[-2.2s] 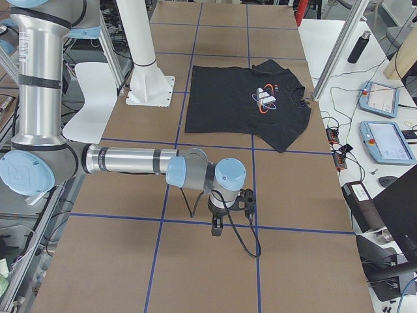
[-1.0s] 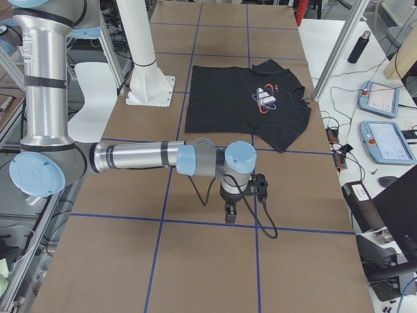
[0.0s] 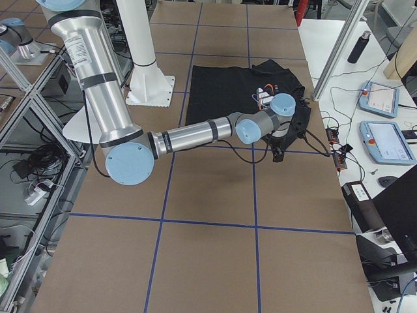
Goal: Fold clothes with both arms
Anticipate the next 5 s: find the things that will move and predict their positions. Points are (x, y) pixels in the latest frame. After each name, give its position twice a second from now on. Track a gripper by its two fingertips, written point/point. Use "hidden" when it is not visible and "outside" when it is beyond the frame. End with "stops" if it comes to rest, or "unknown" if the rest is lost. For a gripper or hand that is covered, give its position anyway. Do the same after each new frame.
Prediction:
robot's right gripper: (267, 144)/(274, 161) (273, 140)/(278, 156) (277, 139)/(282, 154) (278, 142)/(282, 156) (278, 145)/(281, 155) (281, 149)/(281, 149) (285, 131)/(285, 132) (281, 108)/(281, 108) (282, 102)/(282, 102) (282, 102)/(282, 102) (284, 94)/(286, 102)

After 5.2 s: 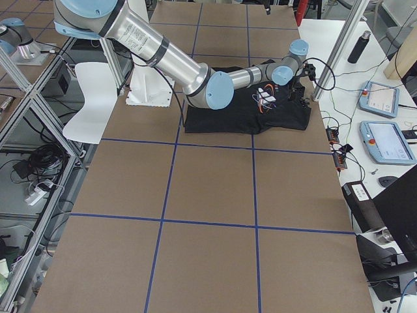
robot's left gripper: (269, 11)/(268, 15) (271, 38)/(272, 41) (273, 50)/(274, 54) (271, 54)/(272, 59) (272, 57)/(273, 61) (271, 59)/(272, 63) (271, 59)/(272, 63) (272, 62)/(272, 62) (272, 60)/(272, 60) (274, 67)/(274, 67) (277, 76)/(277, 76)
robot's right gripper: (286, 88)/(289, 100) (283, 87)/(284, 101) (281, 87)/(282, 101) (280, 87)/(280, 101) stops

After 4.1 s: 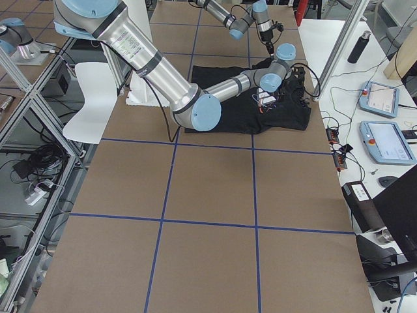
robot's left gripper: (272, 60)/(272, 60) (276, 69)/(276, 69) (276, 78)/(276, 78) (274, 80)/(276, 81) (265, 73)/(272, 73) (247, 53)/(252, 54) (233, 38)/(235, 39) (230, 35)/(232, 36) stops
robot's right gripper: (278, 87)/(279, 101) (278, 86)/(279, 100) (278, 88)/(278, 102) (278, 89)/(278, 103) (274, 90)/(273, 104) (250, 91)/(248, 106) (218, 103)/(216, 117) (196, 113)/(194, 126) (189, 120)/(186, 132) (187, 122)/(185, 133) (187, 124)/(185, 134)

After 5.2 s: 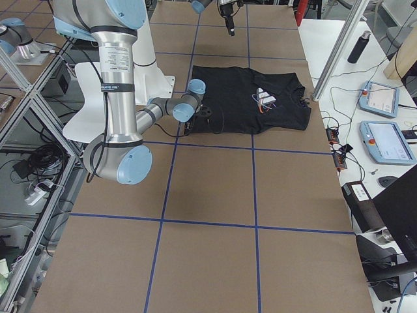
robot's left gripper: (230, 35)/(233, 36) (230, 35)/(233, 37) (230, 35)/(233, 37) (230, 36)/(232, 37) (219, 43)/(221, 45) (203, 54)/(206, 56) (200, 59)/(202, 62) (196, 63)/(198, 66) (191, 66)/(192, 69) stops
robot's right gripper: (187, 126)/(185, 135) (187, 126)/(186, 134) (187, 130)/(186, 131) (186, 128)/(186, 128) (186, 120)/(186, 120) (186, 115)/(186, 116) stops

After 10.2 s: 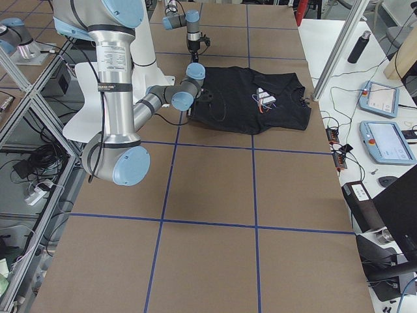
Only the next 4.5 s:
black printed T-shirt: (247, 99) (243, 100) (238, 101) (225, 99) (227, 98) (230, 98) (234, 98) (239, 98) (244, 98) (245, 99)
robot's left gripper: (195, 69)/(195, 69) (195, 66)/(195, 66) (189, 57)/(189, 57) (171, 53)/(171, 53) (175, 49)/(175, 49) (195, 38)/(195, 38) (215, 37)/(215, 37) (230, 47)/(230, 47) (240, 48)/(241, 48) (247, 53)/(247, 53)
robot's right gripper: (189, 114)/(189, 115) (185, 114)/(185, 114) (171, 115)/(171, 116) (162, 111)/(162, 112) (172, 106)/(172, 106) (192, 104)/(192, 104) (220, 108)/(219, 108) (244, 109)/(244, 109) (255, 110)/(255, 111) (257, 117)/(256, 118)

